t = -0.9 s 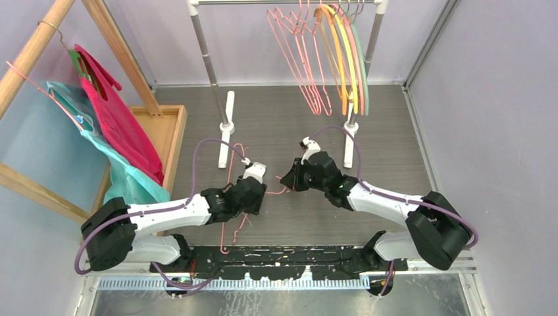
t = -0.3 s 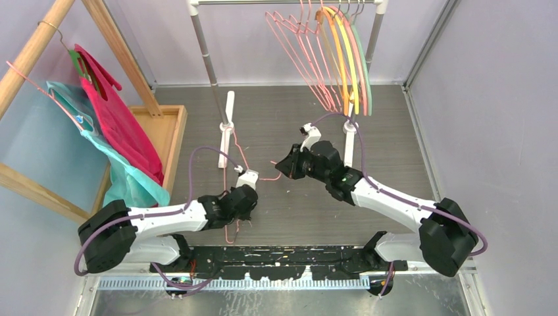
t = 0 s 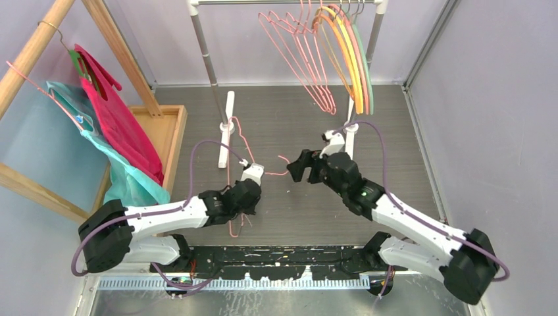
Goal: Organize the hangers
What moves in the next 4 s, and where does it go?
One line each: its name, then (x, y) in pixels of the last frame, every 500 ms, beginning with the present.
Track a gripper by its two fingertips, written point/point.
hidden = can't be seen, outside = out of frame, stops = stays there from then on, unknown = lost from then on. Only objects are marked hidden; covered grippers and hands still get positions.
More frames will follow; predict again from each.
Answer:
pink wire hanger: (243, 175) (248, 133) (246, 64) (251, 48) (252, 50) (255, 52) stops
robot's left gripper: (254, 199)/(254, 200) (266, 159)/(267, 160) (275, 88)/(276, 88) (278, 59)/(278, 58) (282, 54)/(282, 54) (274, 72)/(286, 67) (256, 73)/(274, 71) (219, 108)/(243, 108) (224, 161)/(246, 160)
robot's right gripper: (289, 165)/(309, 163) (310, 170)/(334, 170) (310, 180)/(333, 180) (309, 181)/(332, 181) (308, 182)/(332, 182) (307, 182)/(331, 182) (307, 184)/(331, 183) (307, 183)/(330, 181) (306, 176)/(330, 174)

